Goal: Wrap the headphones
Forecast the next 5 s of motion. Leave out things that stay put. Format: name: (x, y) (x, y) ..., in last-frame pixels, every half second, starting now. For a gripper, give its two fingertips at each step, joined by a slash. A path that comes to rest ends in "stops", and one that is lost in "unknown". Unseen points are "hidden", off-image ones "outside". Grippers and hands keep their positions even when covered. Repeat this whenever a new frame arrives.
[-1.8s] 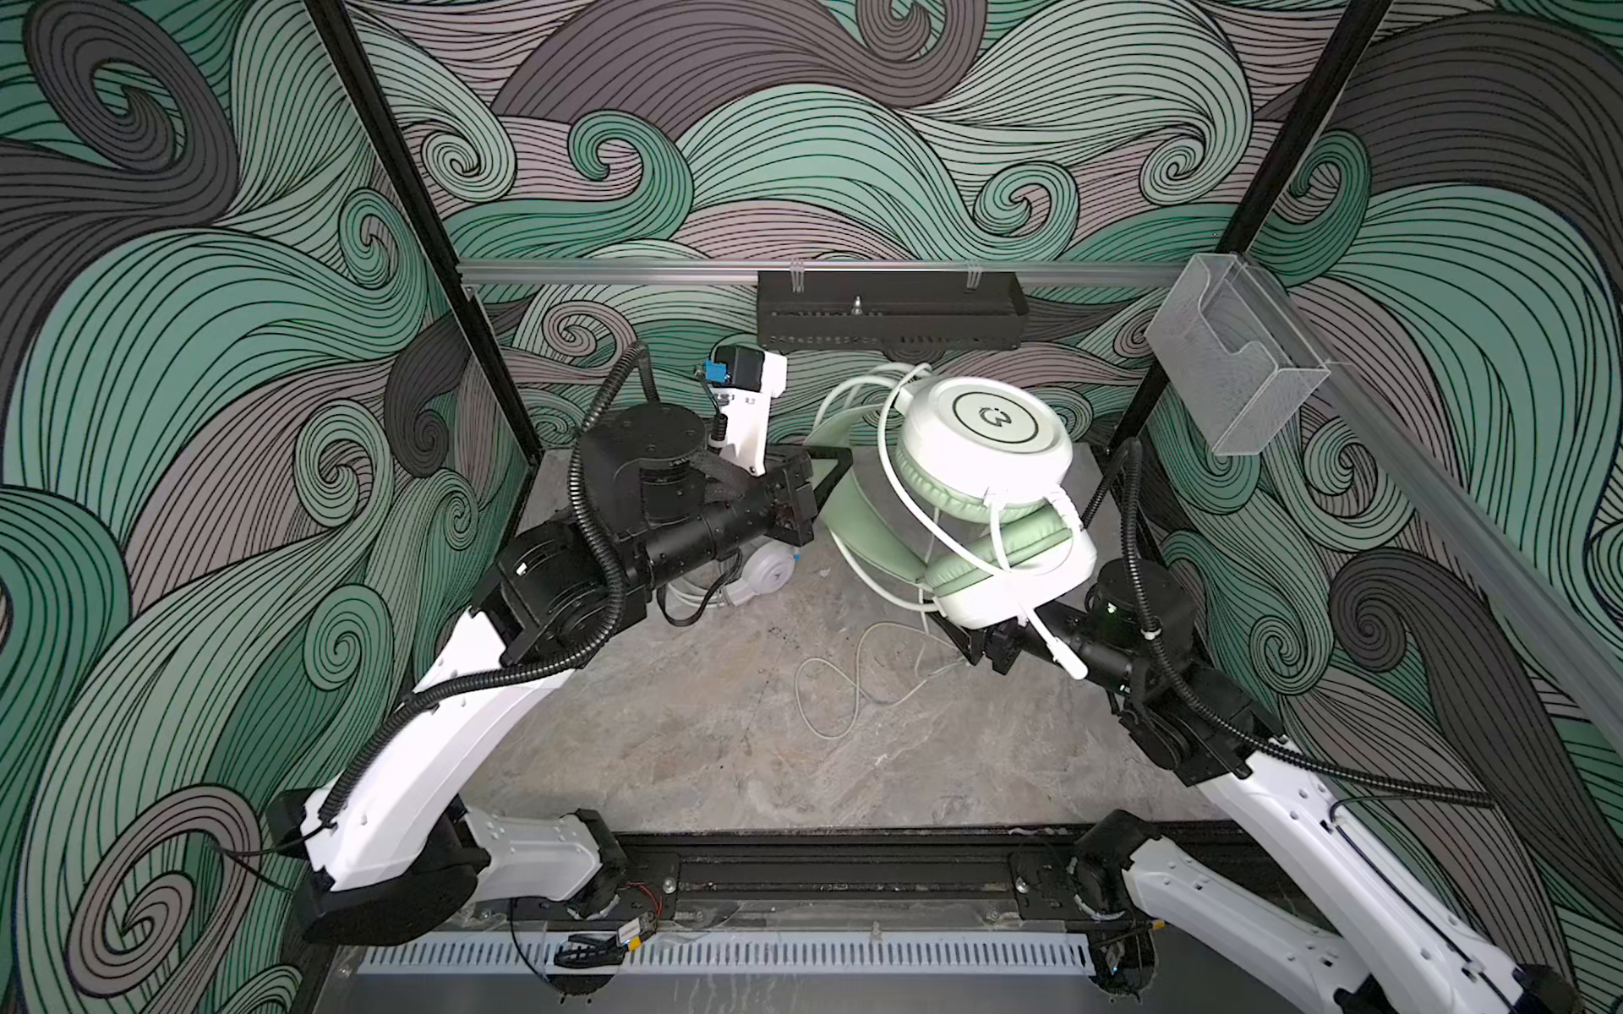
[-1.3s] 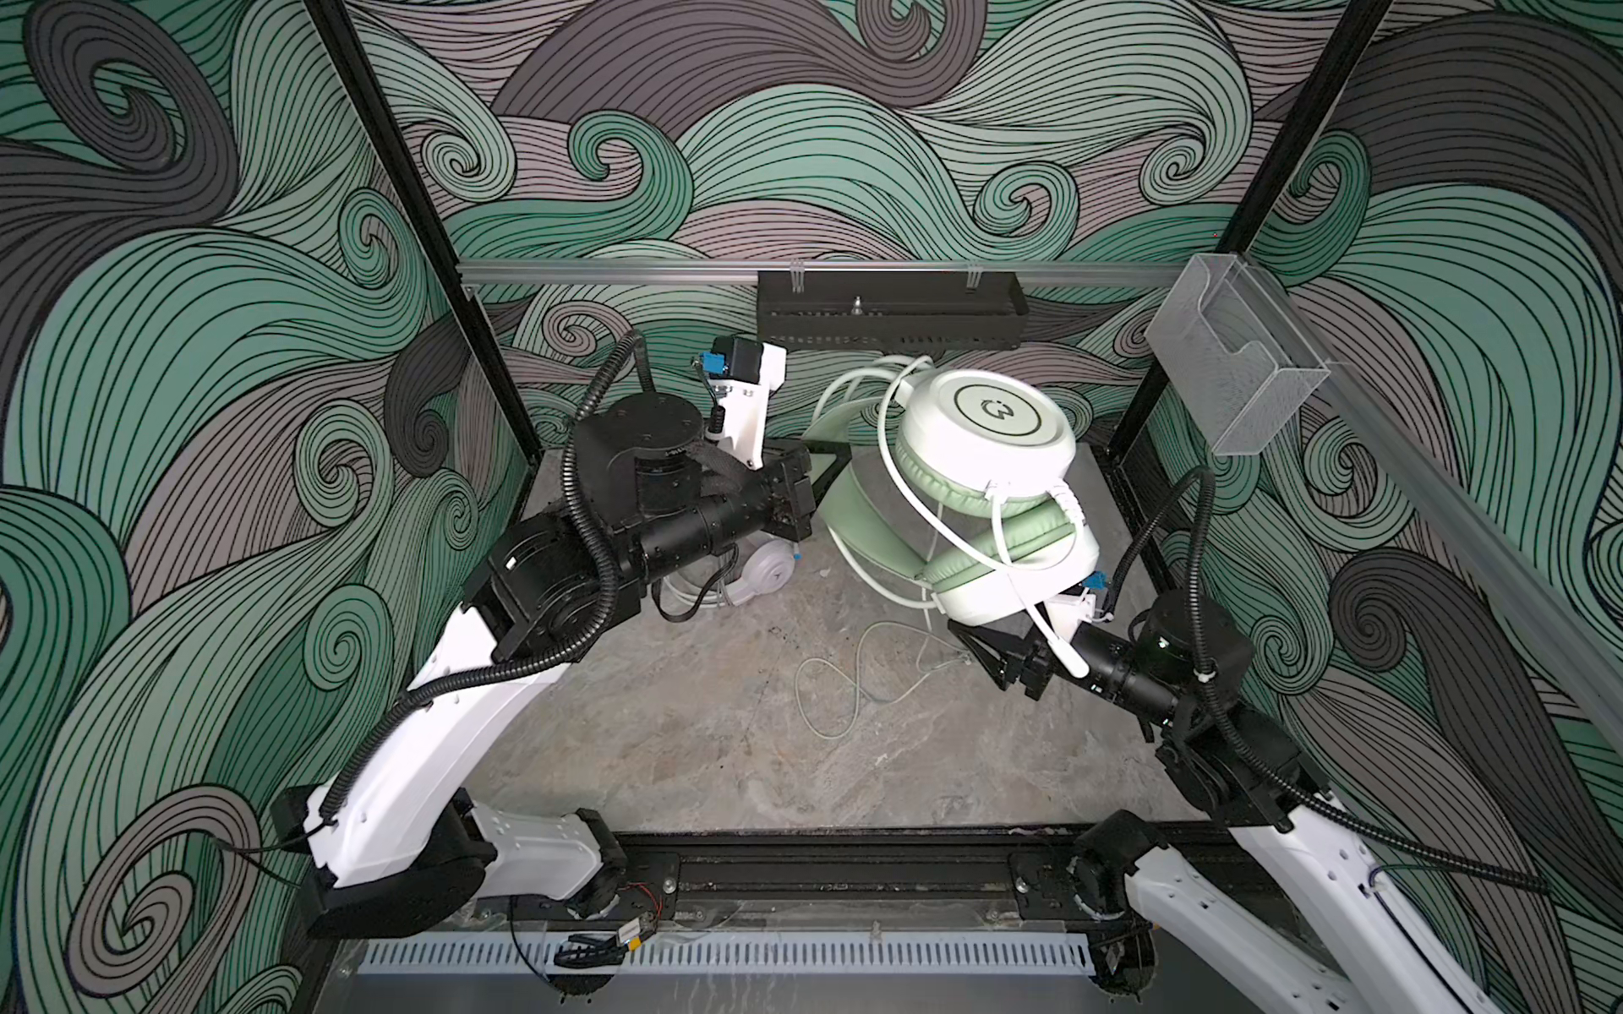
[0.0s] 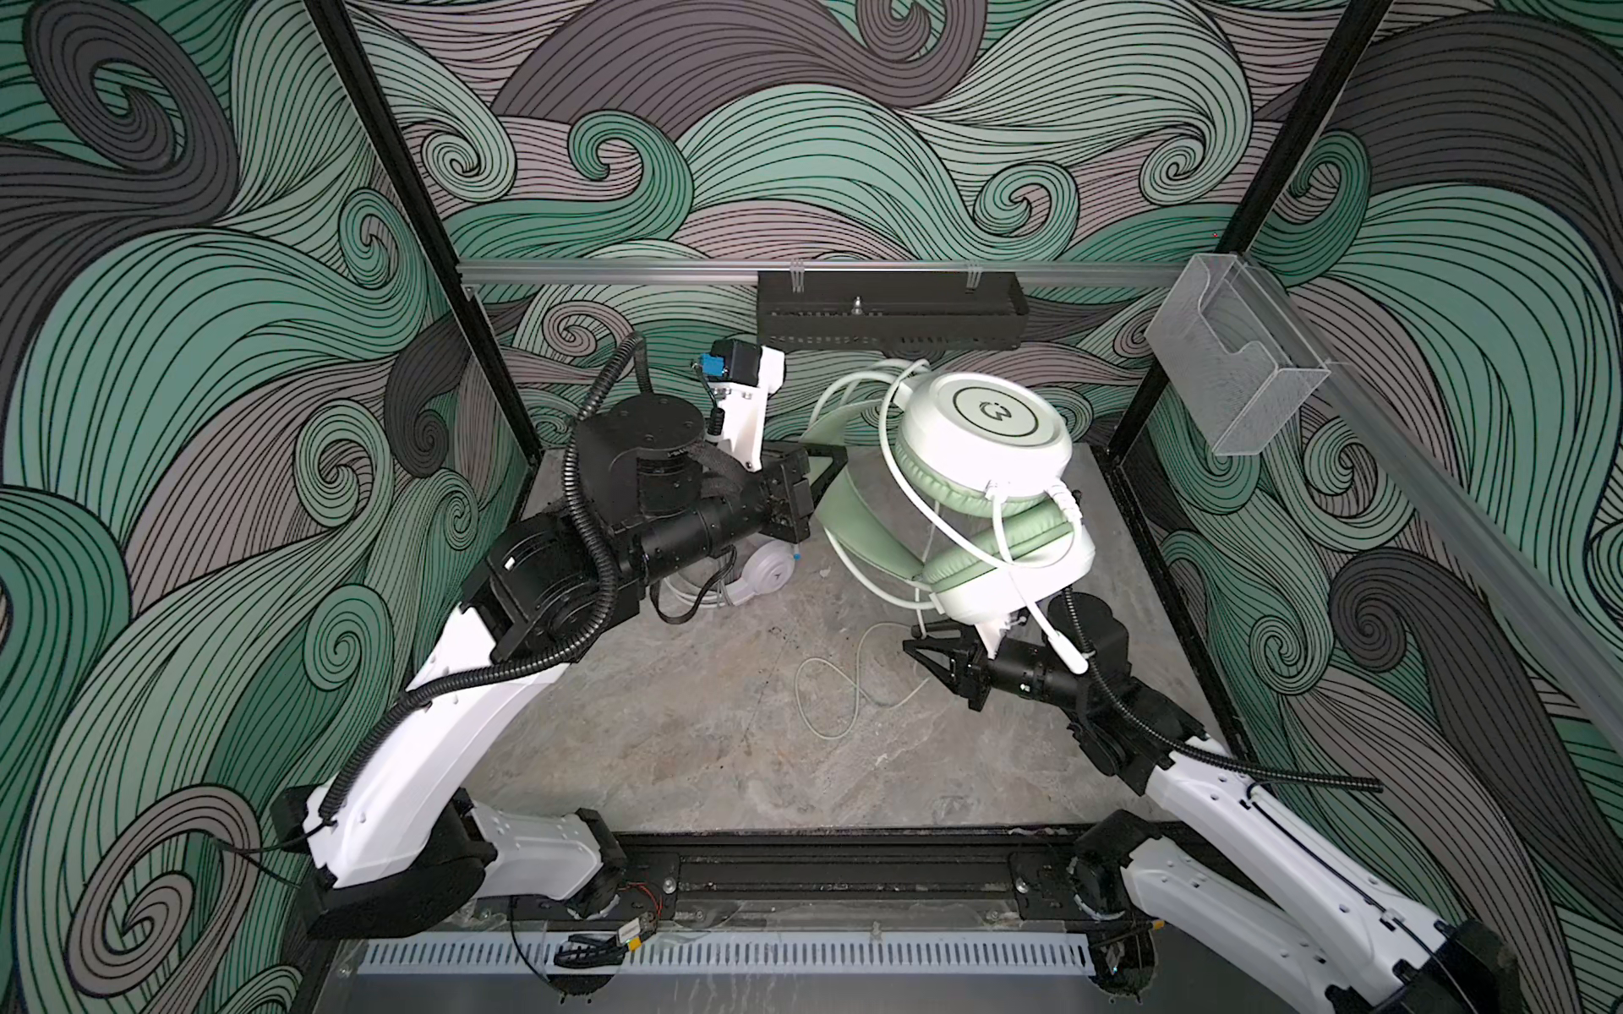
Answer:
mint green wired headphones: (956, 494) (923, 459) (891, 436) (869, 441) (872, 475) (882, 530) (871, 587) (859, 621) (870, 645) (896, 637) (922, 630)
robot's left gripper: (840, 455)/(844, 455) (829, 452)/(832, 452) (760, 432)/(764, 431) (753, 440)/(757, 440) (742, 453)/(746, 453) (778, 490)/(782, 491) (788, 535)/(791, 537) (770, 538)/(773, 541) (808, 564)/(810, 567) (823, 565)/(826, 568) (828, 529)/(831, 532)
robot's right gripper: (903, 645)/(911, 632) (914, 654)/(915, 652) (931, 680)/(932, 677) (944, 685)/(944, 681) (927, 673)/(928, 669) (908, 640)/(910, 635) (940, 610)/(941, 606) (945, 594)/(946, 590) (972, 554)/(974, 550) (989, 534)/(991, 530) (999, 524)/(1013, 510)

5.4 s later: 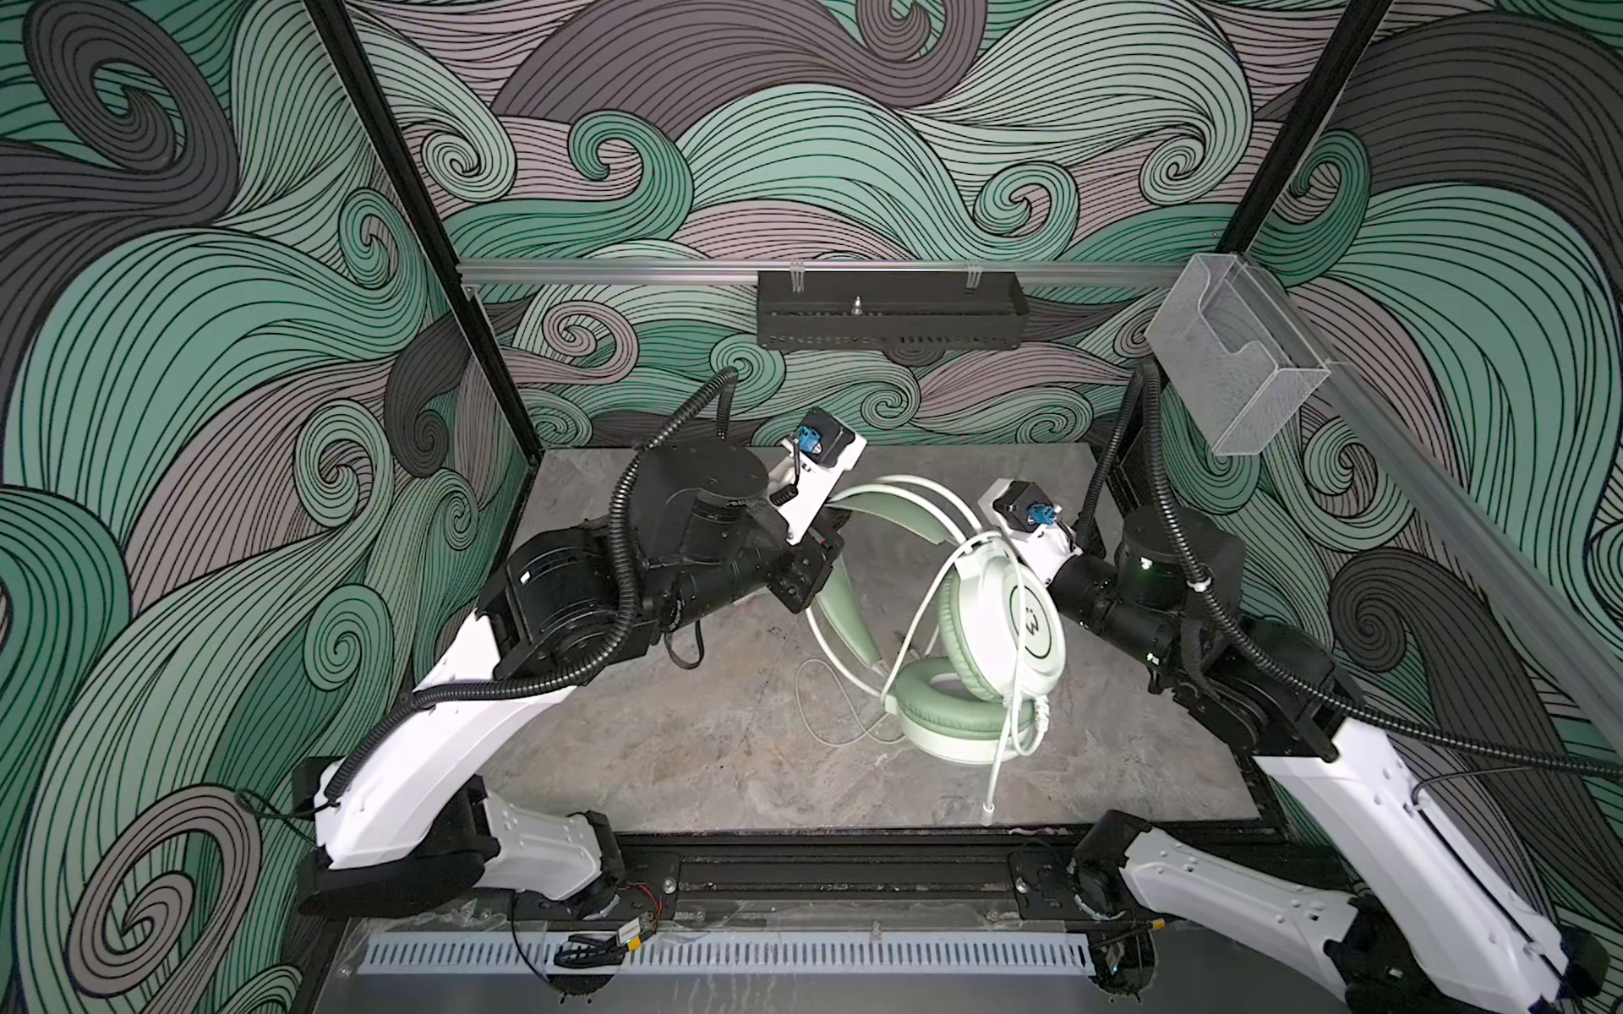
mint green wired headphones: (943, 624) (993, 559) (1014, 492) (1001, 430) (984, 403) (954, 378) (918, 372) (932, 457) (933, 561) (931, 611) (936, 636)
robot's left gripper: (846, 513)/(849, 515) (868, 443)/(871, 446) (876, 414)/(880, 415) (848, 379)/(853, 380) (844, 373)/(848, 373) (797, 360)/(801, 359) (783, 365)/(787, 364) (825, 407)/(828, 408) (869, 491)/(871, 493) (855, 492)/(856, 494) (867, 531)/(869, 534)
robot's right gripper: (967, 542)/(989, 517) (941, 551)/(962, 529) (929, 583)/(940, 571) (915, 594)/(917, 592) (903, 593)/(906, 589) (914, 615)/(915, 613) (949, 643)/(951, 640) (979, 645)/(981, 641) (983, 628)/(984, 625) (993, 623)/(995, 620) (1007, 595)/(1009, 592)

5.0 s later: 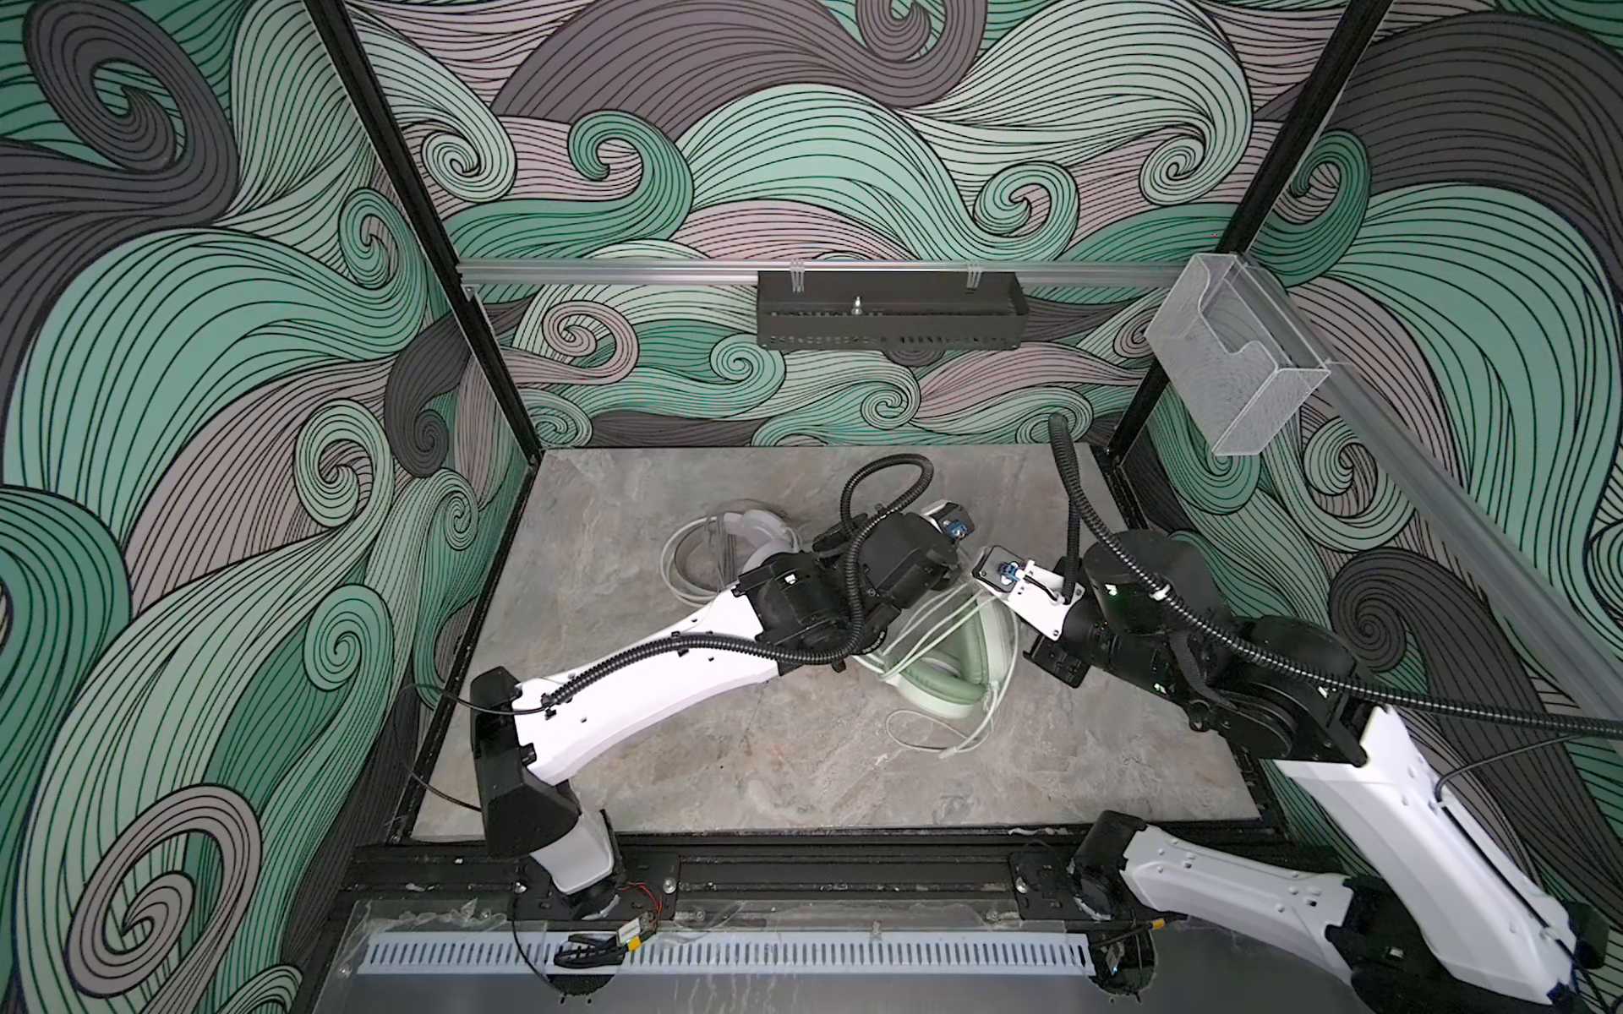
mint green wired headphones: (936, 636) (941, 659) (918, 690) (931, 669) (971, 626) (987, 592) (990, 570) (993, 533) (997, 497) (981, 447) (958, 423)
robot's left gripper: (867, 531)/(869, 534) (874, 560)/(876, 563) (866, 586)/(868, 589) (863, 561)/(865, 564) (866, 516)/(869, 519) (877, 489)/(881, 492) (870, 482)/(874, 484) (875, 466)/(879, 467) (861, 446)/(864, 447) (847, 419)/(850, 419) (831, 411)/(835, 411)
robot's right gripper: (1007, 595)/(1009, 592) (1014, 595)/(1015, 592) (1019, 593)/(1027, 581) (1018, 599)/(1045, 571) (1007, 637)/(1046, 606) (966, 659)/(994, 620) (953, 632)/(969, 610) (948, 634)/(960, 621) (949, 633)/(951, 631) (943, 644)/(945, 641) (945, 657)/(947, 654)

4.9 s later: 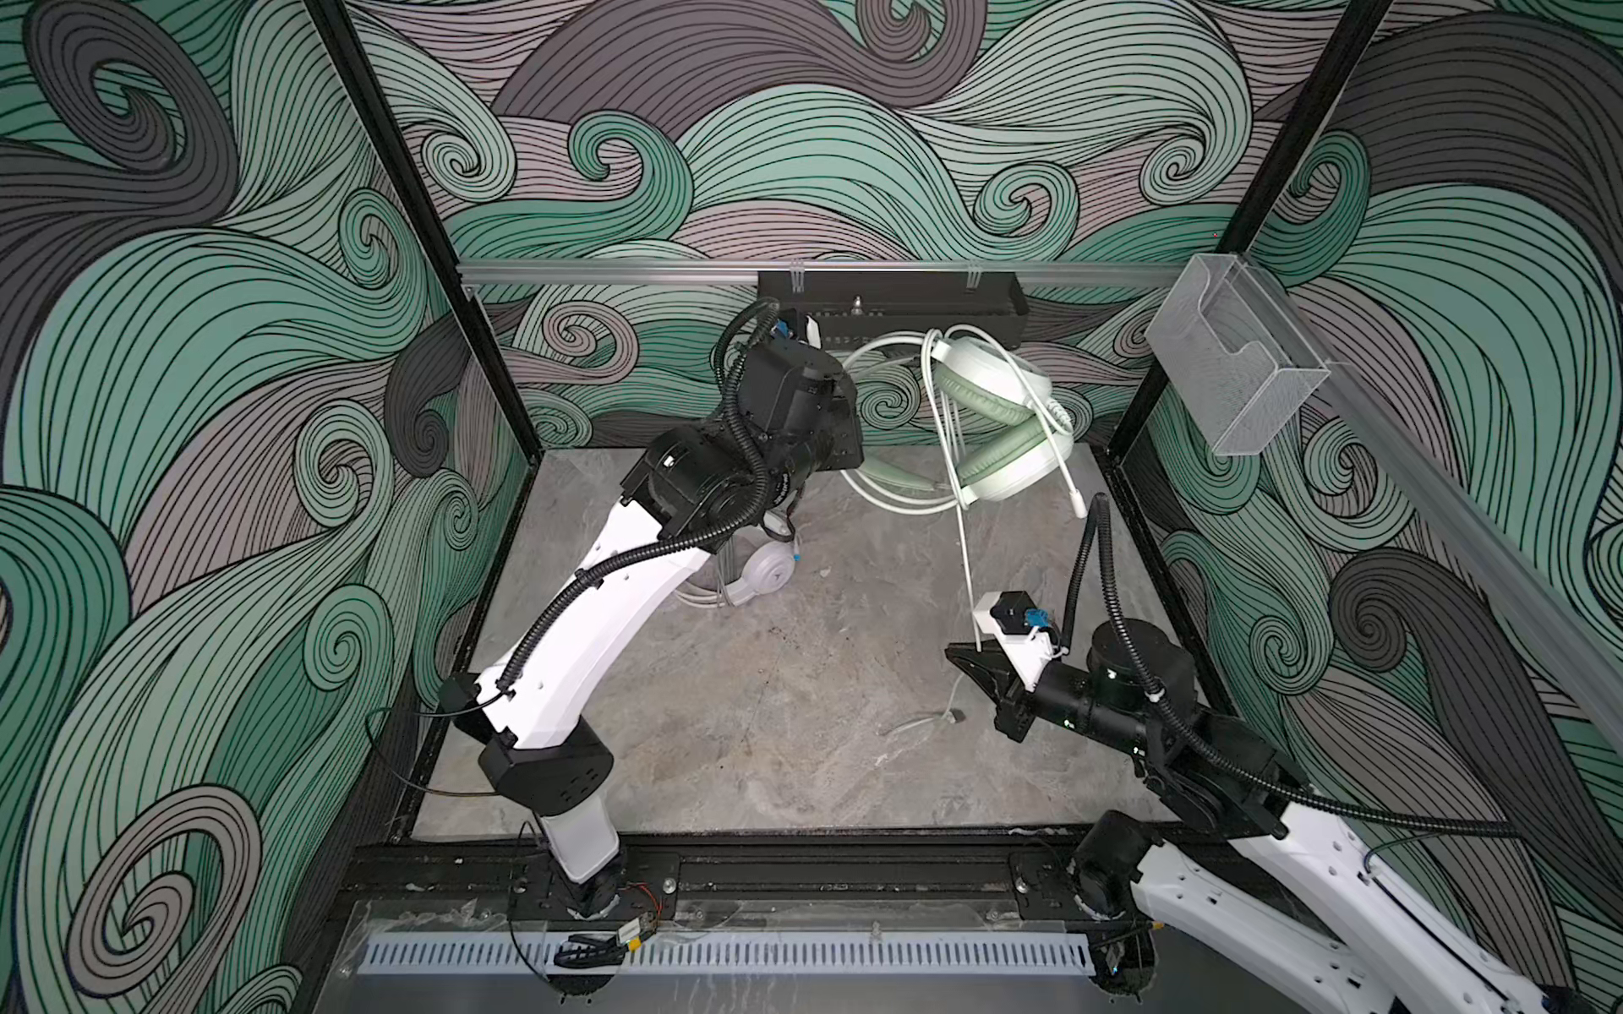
mint green wired headphones: (961, 421) (946, 433) (957, 454) (947, 512) (935, 528) (926, 516) (929, 542) (922, 605) (916, 610) (917, 604) (925, 596)
robot's left gripper: (833, 412)/(837, 411) (829, 411)/(833, 411) (850, 405)/(853, 406) (853, 448)/(856, 450) (843, 469)/(845, 471) (831, 432)/(833, 434) (845, 455)/(847, 457) (846, 508)/(848, 511) (837, 521)/(840, 524) (833, 508)/(836, 511) (836, 499)/(839, 502)
robot's right gripper: (945, 654)/(947, 651) (944, 653)/(946, 650) (937, 624)/(939, 622) (944, 607)/(946, 605) (968, 598)/(969, 595) (978, 579)/(980, 576) (1001, 539)/(1005, 532) (990, 532)/(993, 527) (1004, 517)/(1011, 509) (994, 530)/(1009, 516) (1032, 562)/(1075, 530)

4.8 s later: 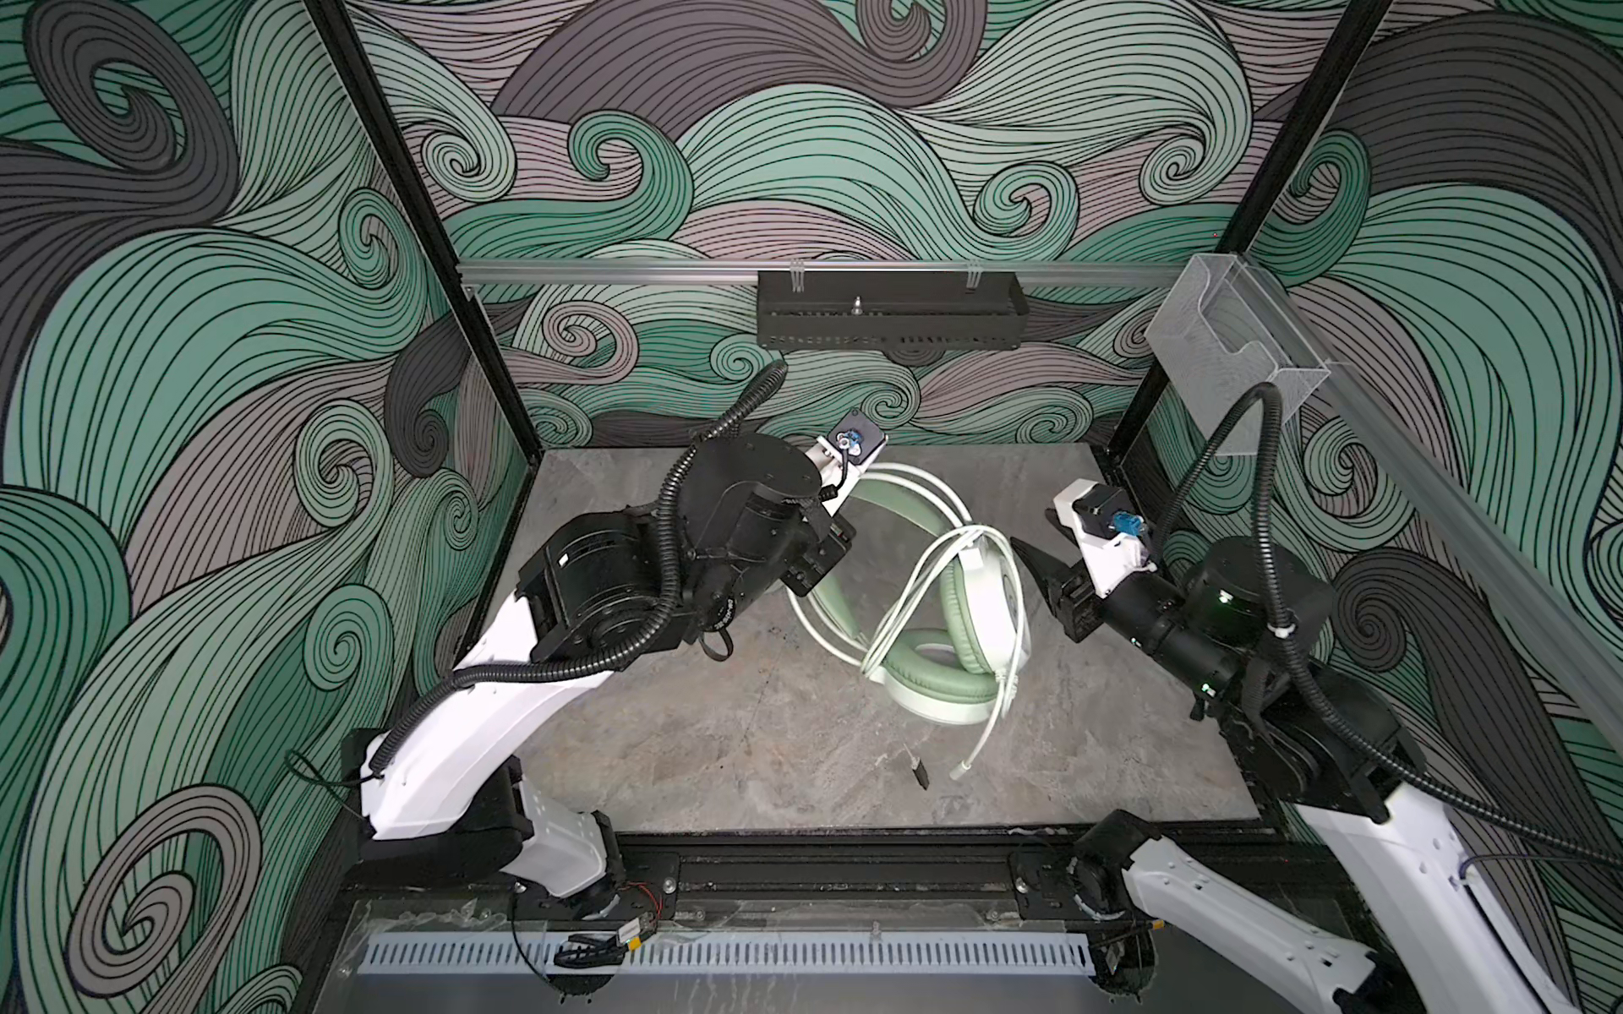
mint green wired headphones: (918, 601) (934, 588) (941, 569) (942, 536) (938, 509) (930, 496) (931, 489) (938, 484) (939, 482) stops
robot's left gripper: (831, 490)/(834, 493) (831, 496)/(835, 498) (824, 477)/(828, 479) (819, 461)/(822, 463) (806, 441)/(809, 443) (798, 437)/(802, 438) (800, 436)/(804, 437) (806, 434)/(810, 435) stops
robot's right gripper: (1012, 540)/(1045, 514) (1002, 621)/(1037, 585) (949, 688)/(975, 638) (927, 685)/(955, 639) (910, 656)/(944, 620) (883, 665)/(909, 625) (889, 644)/(921, 606) (882, 648)/(911, 609) (878, 649)/(901, 616) (878, 639)/(893, 616) (884, 627)/(887, 623)

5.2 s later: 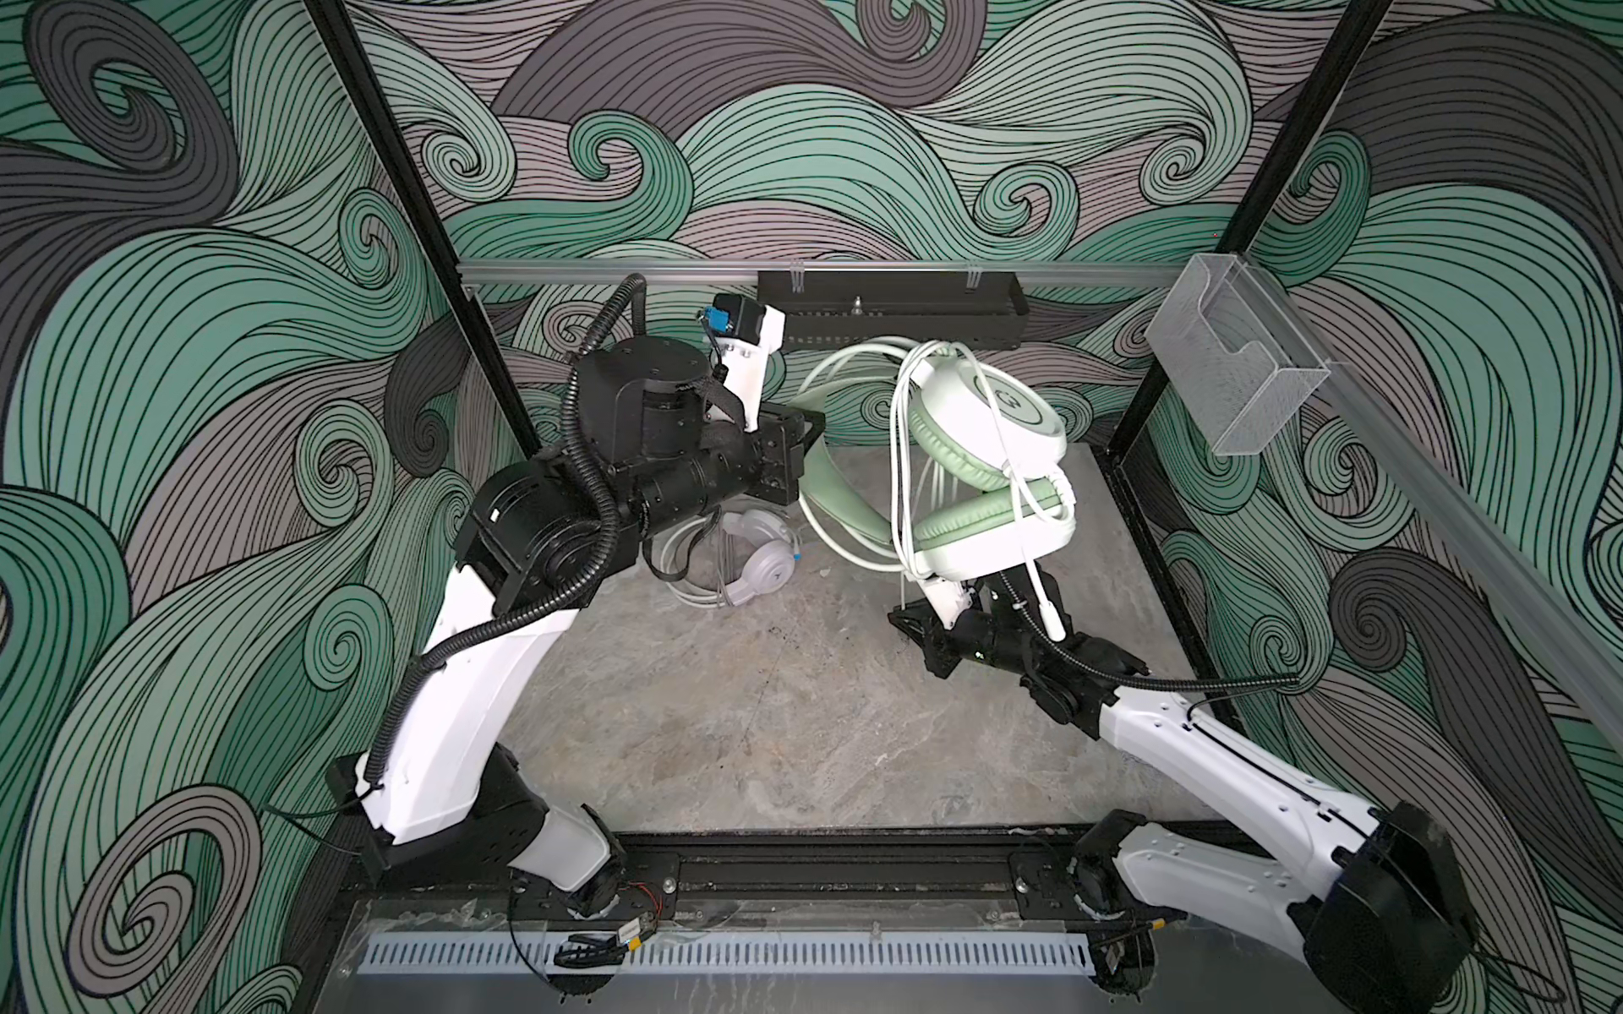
mint green wired headphones: (946, 461) (943, 466) (951, 388) (912, 397) (884, 469) (882, 559) (893, 619) (893, 640) (895, 648) (897, 644) (899, 632)
robot's left gripper: (821, 422)/(824, 423) (822, 421)/(825, 421) (819, 379)/(823, 379) (789, 391)/(792, 390) (781, 436)/(785, 437) (806, 492)/(809, 494) (825, 535)/(828, 537) (832, 555)/(834, 558) (833, 559)/(835, 562) (827, 564)/(829, 566) (813, 576)/(816, 578)
robot's right gripper: (890, 617)/(894, 613) (906, 619)/(910, 616) (907, 646)/(911, 642) (908, 692)/(911, 686) (914, 652)/(917, 645) (934, 597)/(938, 590) (964, 559)/(969, 553) (974, 573)/(978, 567) (964, 583)/(971, 573) (963, 598)/(995, 564) (986, 577)/(1041, 545)

